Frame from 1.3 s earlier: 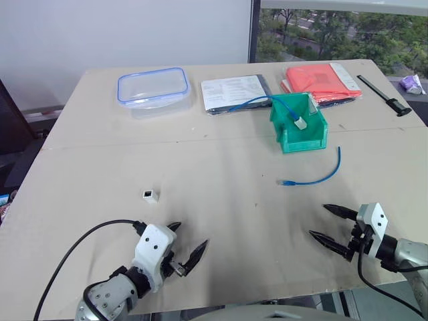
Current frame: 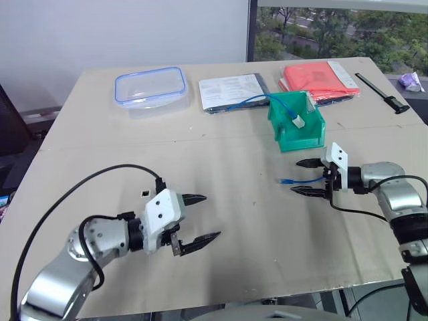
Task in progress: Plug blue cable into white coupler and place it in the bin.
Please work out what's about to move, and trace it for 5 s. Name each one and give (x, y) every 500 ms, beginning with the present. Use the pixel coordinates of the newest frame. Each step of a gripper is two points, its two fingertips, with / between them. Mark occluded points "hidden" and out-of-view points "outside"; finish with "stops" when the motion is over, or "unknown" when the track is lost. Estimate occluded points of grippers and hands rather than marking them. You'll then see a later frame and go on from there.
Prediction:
blue ethernet cable: (320, 177) (320, 177) (295, 183) (280, 187) (278, 185) (286, 169) (286, 164) (289, 159) (294, 155) (301, 148) (303, 143)
left gripper: (207, 198)/(221, 232) (209, 189)/(222, 223) (215, 189)/(226, 220) (226, 186)/(235, 215) (240, 191)/(243, 202) (257, 182)/(258, 185) (259, 178)/(260, 180) (254, 179)/(257, 184) (249, 181)/(255, 189) (235, 187)/(246, 200) (142, 196)/(182, 204)
right gripper: (296, 164)/(290, 189) (284, 178)/(283, 184) (262, 174)/(262, 194) (267, 179)/(266, 209) (295, 188)/(288, 219) (273, 188)/(266, 209) (264, 167)/(260, 174) (264, 159)/(262, 163) (267, 157)/(264, 160) (272, 152)/(269, 155) (276, 148)/(274, 151)

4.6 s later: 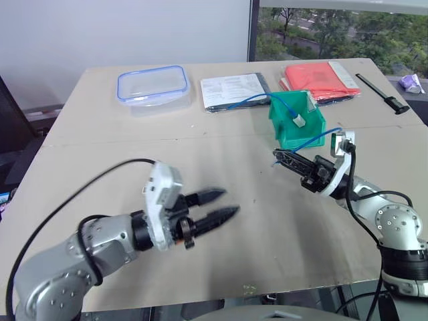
blue ethernet cable: (304, 145) (302, 143) (298, 143) (289, 144) (278, 143) (269, 142) (271, 145) (271, 145) (270, 143) (267, 136) (309, 93)
white coupler: (149, 195) (149, 195) (155, 193) (194, 189) (237, 187) (250, 189) (251, 189) (251, 189) (249, 187) (244, 181) (287, 139)
left gripper: (226, 191)/(239, 207) (140, 196)/(179, 202) (143, 194)/(175, 194) (192, 188)/(208, 191) (241, 185)/(246, 193) (255, 187)/(258, 194) (255, 187)/(259, 194) (255, 187)/(259, 194) (255, 186)/(258, 197) (255, 181)/(258, 203) (256, 144)/(270, 162)
right gripper: (275, 150)/(273, 152) (276, 148)/(273, 151) (271, 150)/(268, 154) (258, 160)/(256, 166) (245, 170)/(244, 177) (237, 175)/(237, 181) (239, 179)/(241, 184) (242, 179)/(243, 185) (241, 176)/(242, 182) (238, 167)/(240, 174) (283, 124)/(282, 128)

